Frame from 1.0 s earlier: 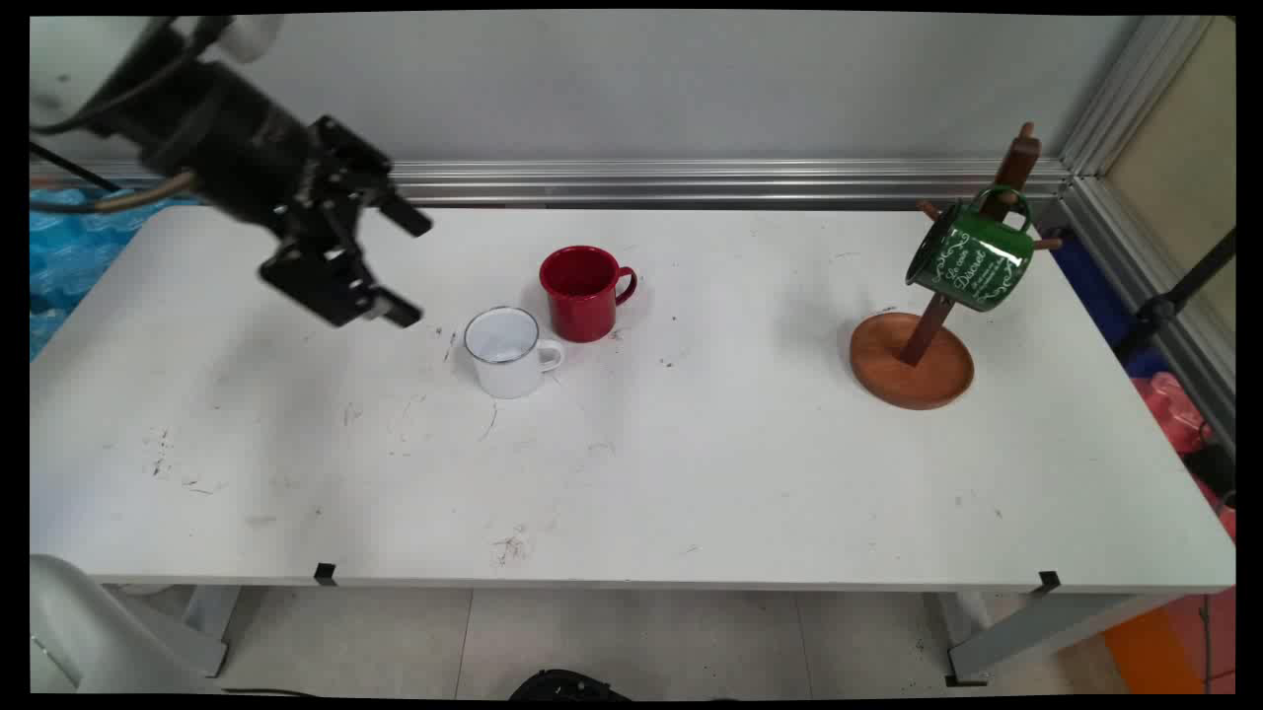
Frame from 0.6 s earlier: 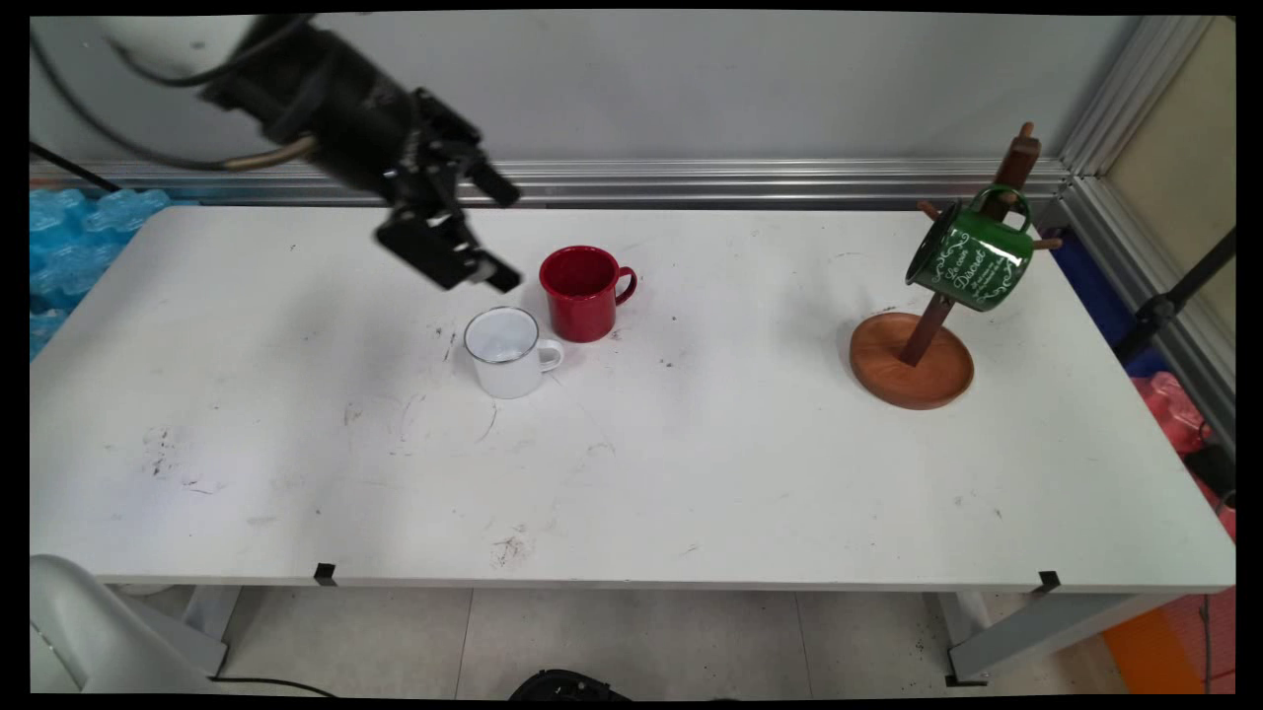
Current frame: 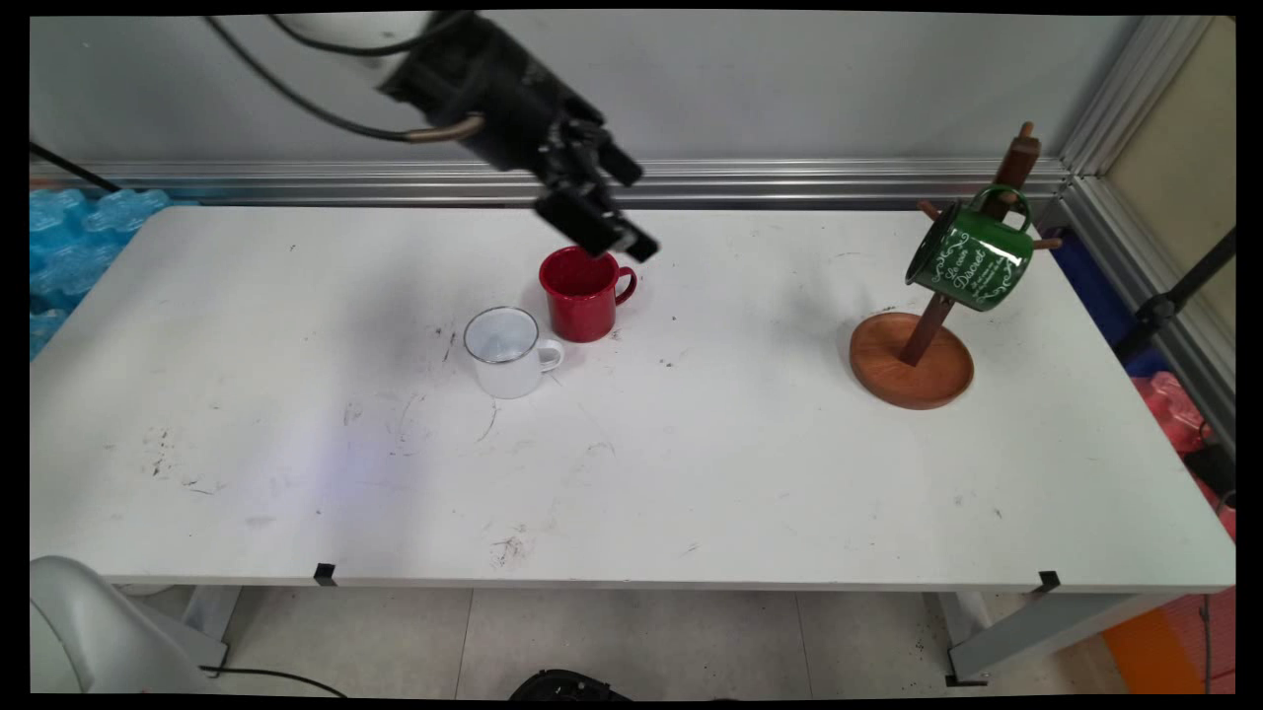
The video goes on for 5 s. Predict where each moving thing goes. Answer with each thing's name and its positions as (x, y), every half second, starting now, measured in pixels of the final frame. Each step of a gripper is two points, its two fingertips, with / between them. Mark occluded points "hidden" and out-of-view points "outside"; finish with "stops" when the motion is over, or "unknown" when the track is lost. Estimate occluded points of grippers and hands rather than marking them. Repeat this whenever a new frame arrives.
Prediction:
black robot gripper: (653, 250)/(637, 176) (737, 247)/(713, 178) (807, 250)/(780, 185) (870, 255)/(843, 196) (915, 266)/(888, 208) (943, 278)/(917, 219) (958, 285)/(934, 226) (972, 288)/(952, 235) (979, 280)/(965, 248) (976, 282)/(964, 254) (987, 276)/(973, 248)

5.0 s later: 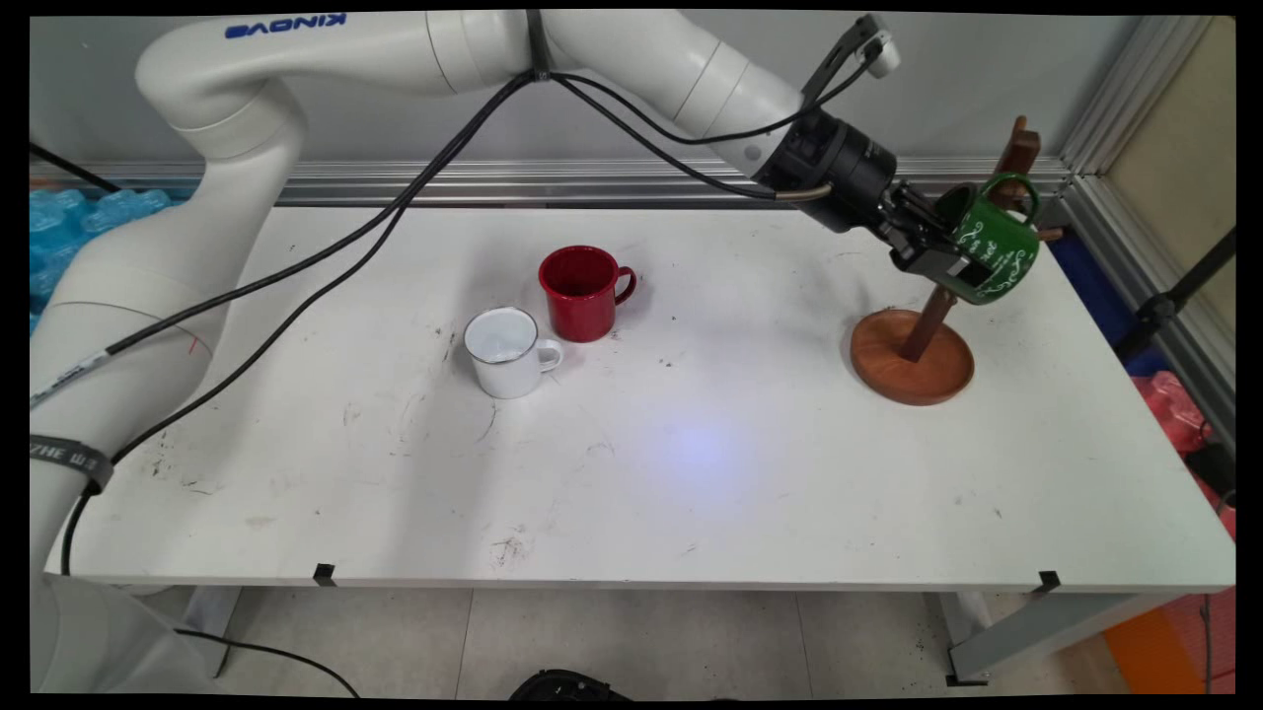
green mug with white lettering: (985, 243) (985, 243) (971, 241) (921, 244) (834, 261) (743, 283) (644, 325) (588, 356) (567, 388) (546, 420) (533, 442)
black robot gripper: (987, 276)/(973, 248) (983, 276)/(969, 248) (968, 277)/(955, 249) (919, 284)/(907, 257) (834, 303)/(823, 275) (743, 327)/(735, 300) (642, 370)/(638, 343) (580, 397)/(578, 372) (557, 429)/(556, 405) (535, 462)/(534, 439) (520, 487)/(521, 459)

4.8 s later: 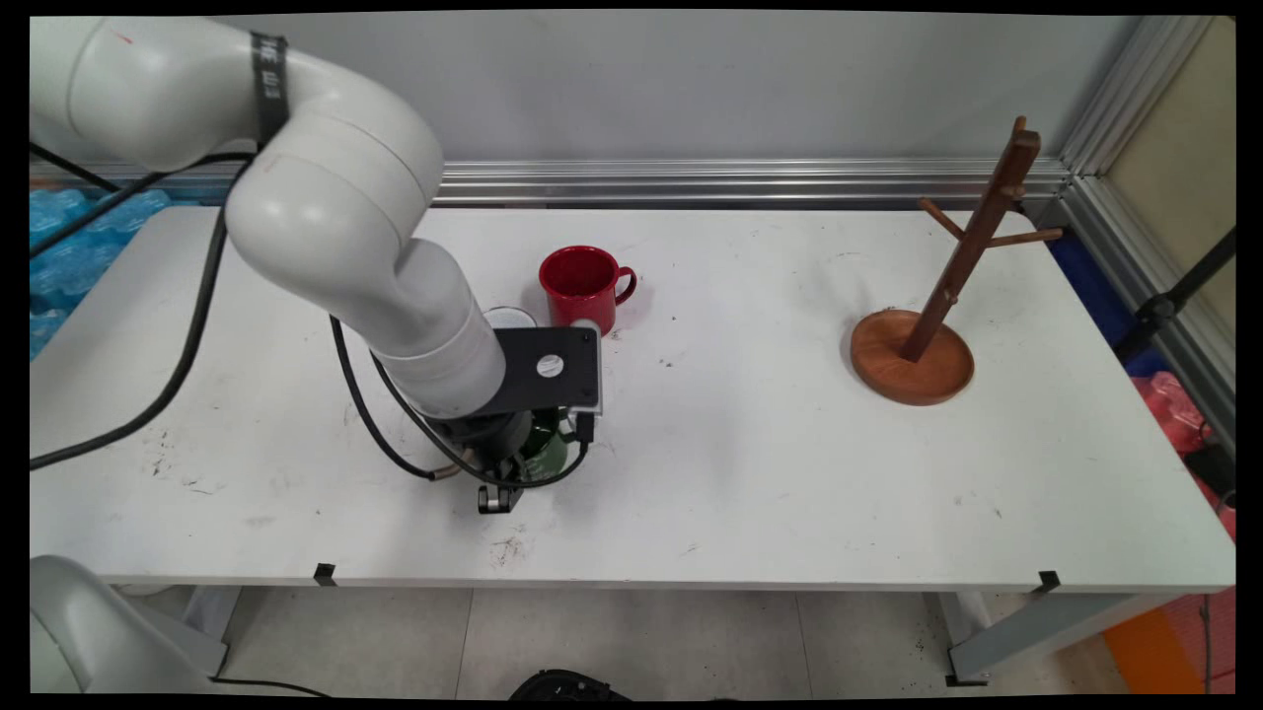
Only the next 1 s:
black robot gripper: (521, 481)/(521, 460) (519, 497)/(521, 458) (518, 512)/(521, 456)

